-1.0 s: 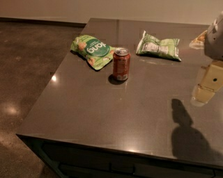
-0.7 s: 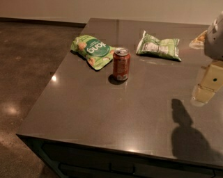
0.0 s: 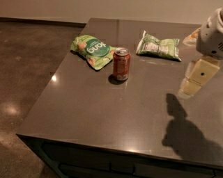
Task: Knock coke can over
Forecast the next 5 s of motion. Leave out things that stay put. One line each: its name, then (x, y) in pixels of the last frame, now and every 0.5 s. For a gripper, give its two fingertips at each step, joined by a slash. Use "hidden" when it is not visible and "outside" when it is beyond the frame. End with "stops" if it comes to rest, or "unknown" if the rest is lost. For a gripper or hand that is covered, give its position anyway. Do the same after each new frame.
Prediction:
red coke can: (121, 65) (121, 65) (121, 65) (121, 65) (121, 65) (121, 65) (123, 64) (126, 62) (129, 60) (140, 67) (144, 70)
robot gripper: (182, 96)/(184, 42) (159, 88)/(167, 42) (140, 82)/(154, 43) (127, 78)/(144, 45) (120, 77)/(136, 47) (113, 78)/(129, 48) (114, 75)/(127, 49) (117, 69)/(127, 51) (121, 64)/(127, 52) (133, 74)/(135, 57) (139, 80)/(137, 61)

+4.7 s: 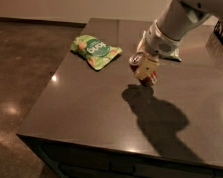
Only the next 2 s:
red coke can: (143, 69) (144, 71) (145, 73) (145, 75) (144, 78)
robot gripper: (137, 77)/(138, 59) (140, 81)/(137, 63) (143, 86)/(136, 66) (145, 90)/(134, 69) (145, 93)/(133, 72)

